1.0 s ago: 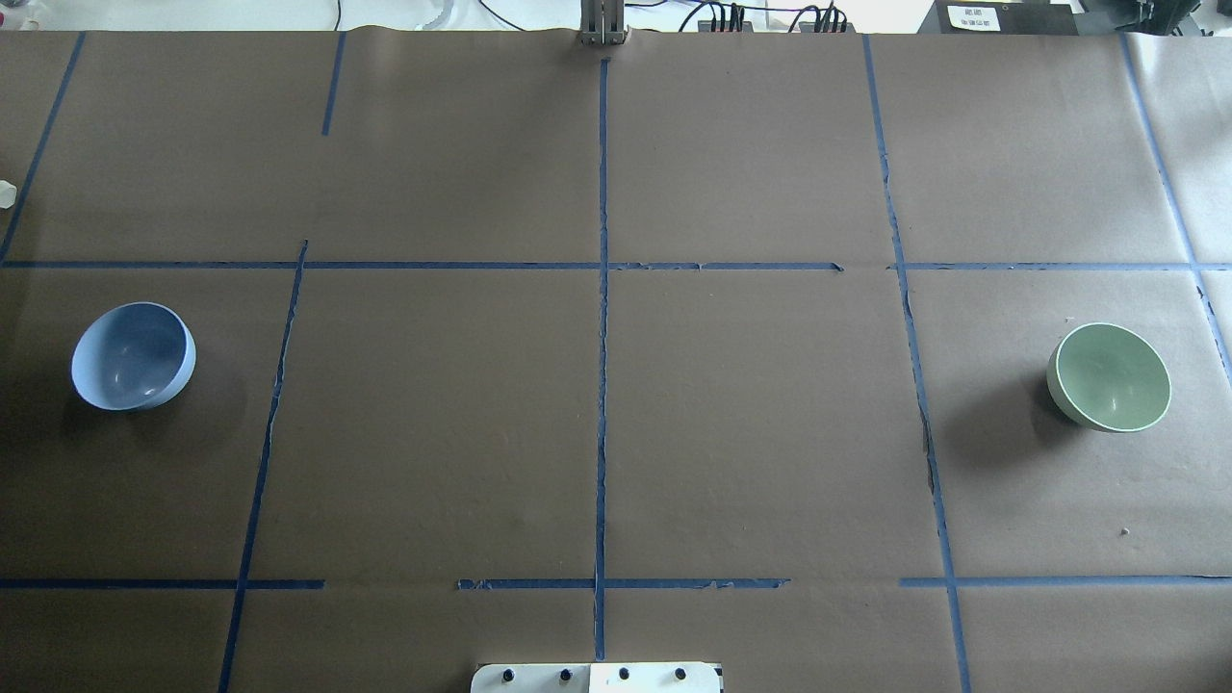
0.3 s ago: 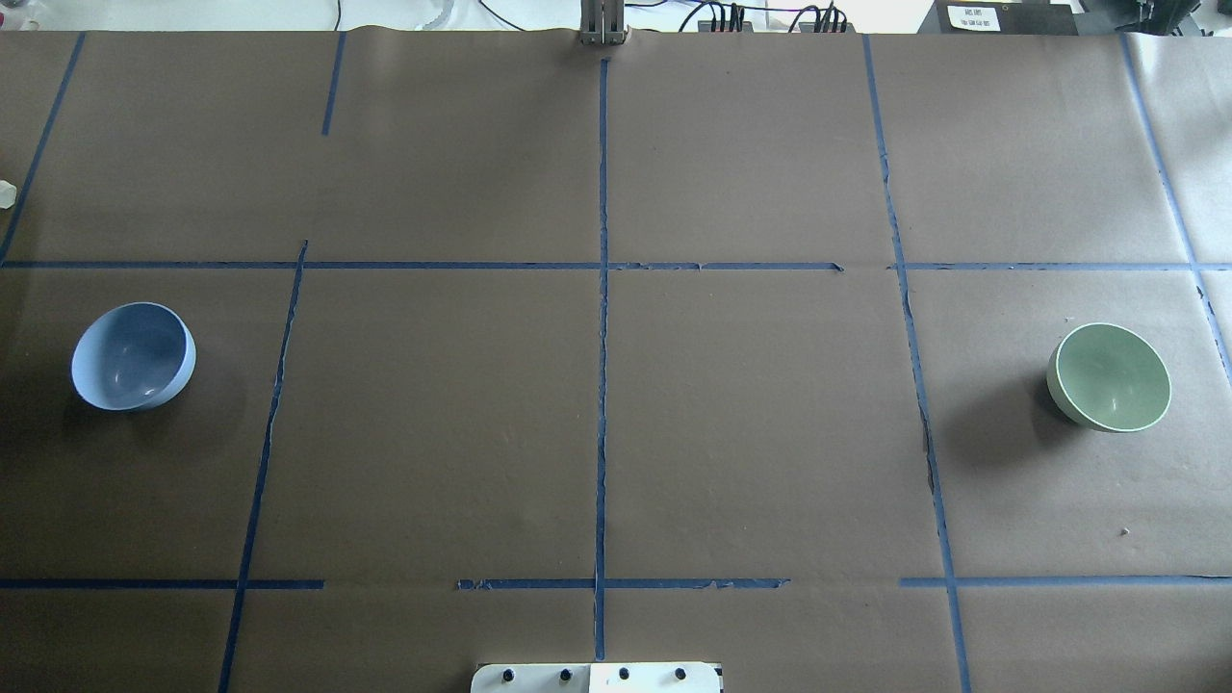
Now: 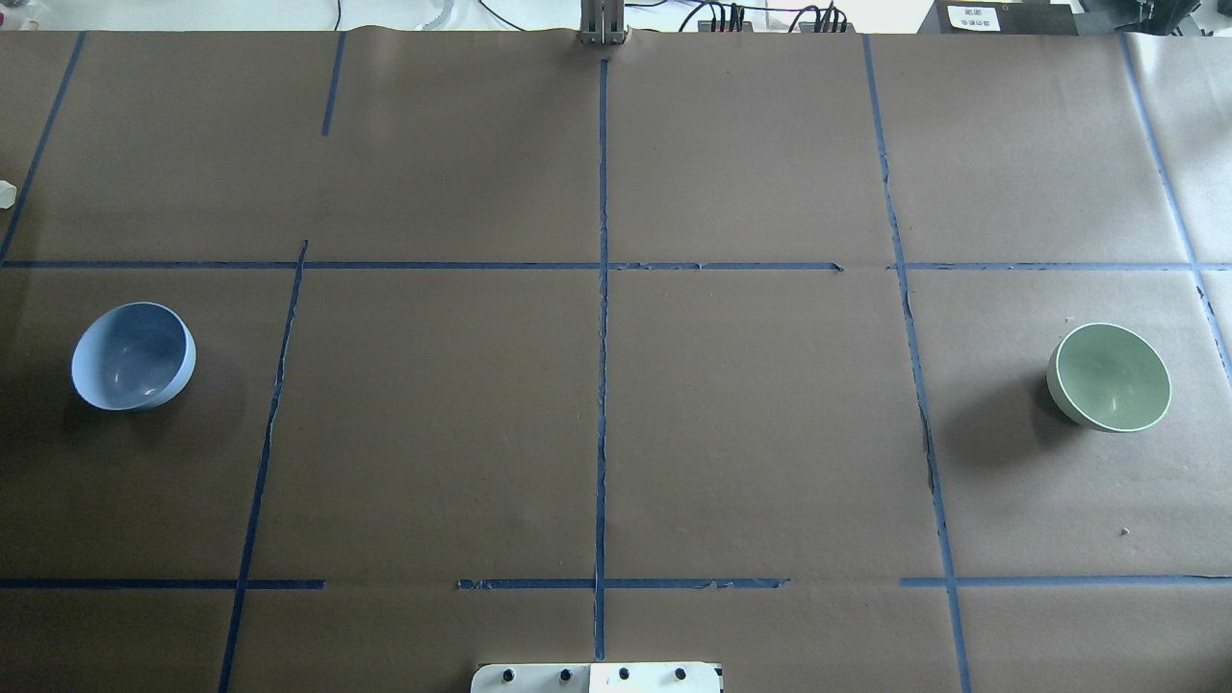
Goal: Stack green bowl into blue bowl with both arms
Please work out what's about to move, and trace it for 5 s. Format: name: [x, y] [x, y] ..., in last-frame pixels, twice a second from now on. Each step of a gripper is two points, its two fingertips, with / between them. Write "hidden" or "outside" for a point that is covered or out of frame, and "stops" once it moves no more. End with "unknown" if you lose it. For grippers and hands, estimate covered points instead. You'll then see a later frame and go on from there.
blue bowl: [133, 356] [133, 356] [133, 356] [136, 356] [158, 358] [414, 294] [499, 305] [556, 329] [597, 346] stops
green bowl: [1109, 377] [1109, 377] [1109, 377] [1109, 377] [1109, 377] [1109, 377] [1109, 377] [1109, 377] [1109, 377] [1109, 377] [1067, 374]
robot's left gripper: outside outside outside/[25, 326] [33, 348]/[94, 346] [124, 353]/[155, 352] [367, 310]/[370, 309] [528, 335]/[532, 334] [549, 362]/[554, 361] [513, 315]/[572, 296] [493, 277]/[559, 251] [487, 266]/[553, 239]
robot's right gripper: outside outside outside outside [1227, 370]/outside [1218, 368]/outside [1204, 364]/outside [1190, 362]/outside [1148, 358]/[1207, 345] [1100, 363]/[1161, 364] [1079, 372]/[1131, 374]

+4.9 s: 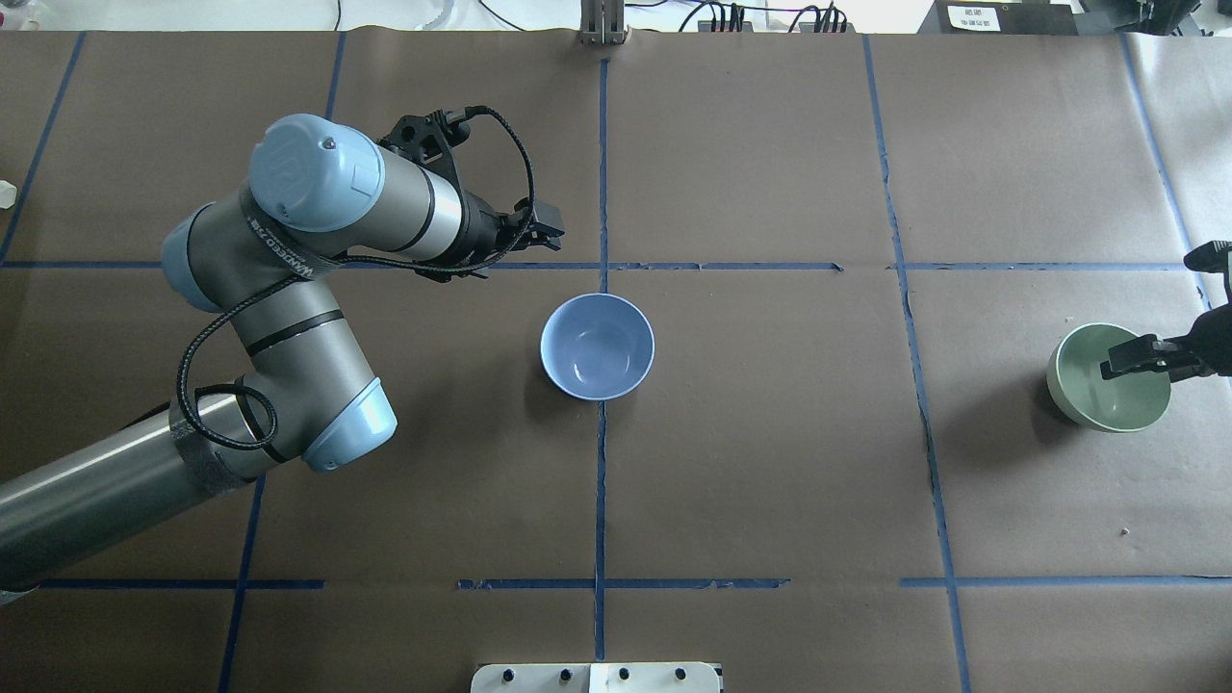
green bowl: [1109, 377] [964, 366] [819, 354] [695, 345] [610, 326] [596, 337] [604, 344] stops
robot's left gripper: [489, 270]/[555, 244] [485, 258]/[550, 231] [478, 237]/[545, 207] [415, 178]/[481, 138] [401, 167]/[467, 124] [400, 170]/[466, 128] [351, 200]/[416, 163] [188, 231]/[255, 219] outside/[19, 259] outside outside
robot's right gripper: [1083, 370]/[1138, 373] [1070, 366]/[1099, 367] [990, 361]/[993, 362] [704, 364]/[707, 365] [621, 348]/[624, 350] [626, 352]/[631, 355] [700, 278]/[757, 314] [988, 193]/[1047, 228] [1205, 210]/outside outside outside

